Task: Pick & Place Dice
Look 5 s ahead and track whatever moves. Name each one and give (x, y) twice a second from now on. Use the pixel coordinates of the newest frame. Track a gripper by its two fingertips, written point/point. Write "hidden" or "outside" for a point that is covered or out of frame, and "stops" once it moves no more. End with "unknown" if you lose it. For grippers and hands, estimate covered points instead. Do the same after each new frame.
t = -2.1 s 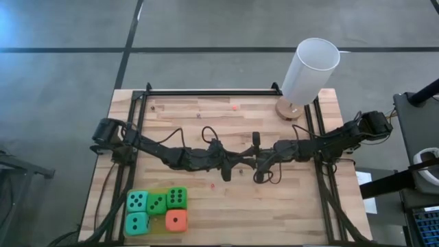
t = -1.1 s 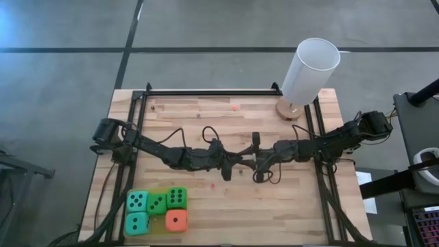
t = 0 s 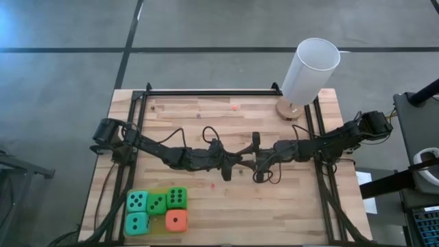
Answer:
robot's left gripper: (241, 157)/(242, 159) (241, 156)/(242, 158) (238, 156)/(239, 158) (224, 159)/(225, 161) (211, 179)/(211, 182) (183, 203)/(184, 206) (166, 212)/(167, 214) (159, 214)/(161, 217) (156, 215)/(159, 220) (160, 209)/(163, 214) (179, 178)/(181, 185)
robot's right gripper: (235, 161)/(235, 154) (236, 164)/(235, 155) (238, 164)/(237, 155) (243, 166)/(242, 156) (244, 167)/(242, 158) (244, 167)/(242, 158) (244, 167)/(242, 158) (244, 167)/(242, 158) (244, 167)/(242, 157) (244, 166)/(242, 157) (246, 164)/(244, 154)

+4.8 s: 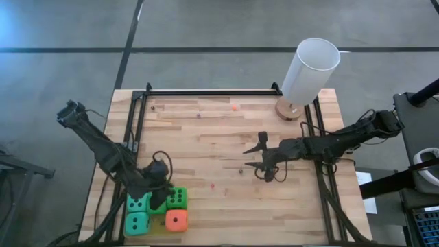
small black die: (241, 172) (241, 172) (241, 172) (241, 172) (241, 172) (241, 172) (240, 171) (236, 167) (230, 161) (227, 157) (227, 156)
robot's left gripper: (174, 188)/(175, 194) (184, 173)/(186, 180) (186, 173)/(188, 179) (186, 173)/(188, 179) (187, 173)/(188, 179) (187, 173)/(189, 179) (187, 173)/(189, 180) (188, 174)/(190, 180) (197, 168)/(199, 172) (205, 159)/(209, 162) (215, 156)/(218, 159)
robot's right gripper: (244, 163)/(243, 154) (247, 166)/(245, 157) (244, 170)/(242, 162) (240, 175)/(239, 166) (240, 174)/(239, 168) (240, 173)/(239, 169) (240, 172)/(240, 170) (237, 169)/(236, 167) (228, 162)/(228, 160) (227, 157)/(226, 155) (226, 157)/(226, 155)

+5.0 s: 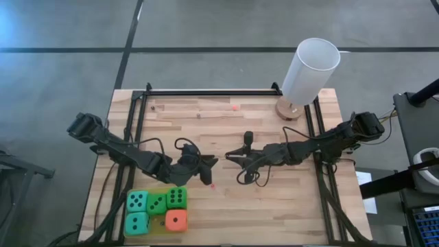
robot's left gripper: (215, 156)/(218, 159) (221, 155)/(225, 158) (224, 156)/(227, 159) (224, 155)/(227, 158) (226, 155)/(229, 158) stops

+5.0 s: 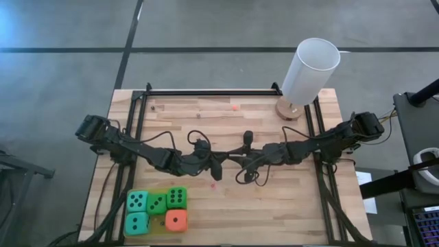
small black die: (227, 156) (227, 156) (227, 156) (227, 156) (227, 156) (224, 163) (223, 167) (222, 171) hidden hidden hidden
robot's left gripper: (227, 153)/(228, 155) (227, 154)/(228, 155) (227, 154)/(228, 155) (227, 154)/(228, 156) (226, 154)/(228, 156) (224, 161)/(225, 163) (222, 169)/(223, 171) (222, 171)/(223, 173) (194, 192)/(194, 194) (167, 217)/(168, 219) (165, 214)/(165, 216)
robot's right gripper: (226, 157)/(226, 155) (226, 157)/(226, 155) (226, 157)/(226, 155) (226, 159)/(226, 154) (227, 162)/(227, 155) (236, 162)/(235, 154) stops

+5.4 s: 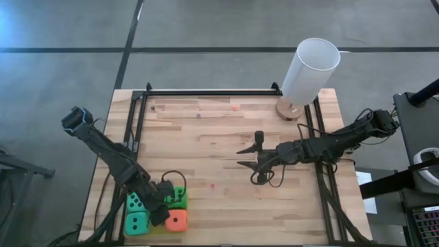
robot's left gripper: (163, 213)/(165, 216) (160, 209)/(162, 214) (168, 206)/(169, 211) (181, 190)/(182, 196) (187, 179)/(189, 185) stops
robot's right gripper: (237, 162)/(237, 154) (237, 162)/(237, 154) (238, 162)/(237, 155) (236, 173)/(235, 166) (229, 182)/(227, 174) (220, 184)/(219, 176) (213, 191)/(213, 184) (212, 189)/(212, 182) (211, 190)/(211, 182) (212, 187)/(212, 184) (210, 185)/(210, 183)

